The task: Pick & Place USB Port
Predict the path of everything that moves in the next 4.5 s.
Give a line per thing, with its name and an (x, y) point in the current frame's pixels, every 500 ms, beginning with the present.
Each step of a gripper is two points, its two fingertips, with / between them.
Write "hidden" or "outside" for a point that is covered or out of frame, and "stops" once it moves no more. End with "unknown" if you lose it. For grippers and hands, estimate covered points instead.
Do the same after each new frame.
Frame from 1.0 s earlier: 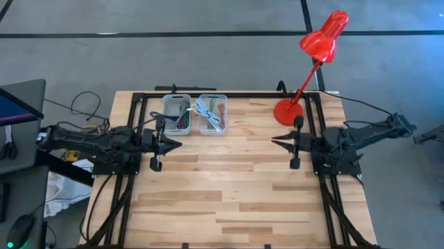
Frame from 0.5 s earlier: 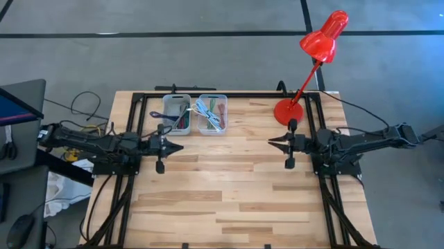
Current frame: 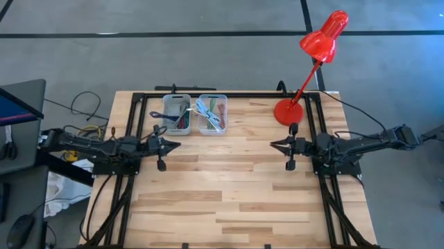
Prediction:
robot's left gripper: (181, 144)/(181, 144) (181, 142)/(181, 143) (182, 143)/(182, 144) (183, 144)/(183, 145) (183, 144)/(183, 145) (178, 138)/(178, 139) (174, 135)/(174, 135) (176, 136)/(176, 136) (181, 140)/(181, 141) (183, 144)/(183, 144)

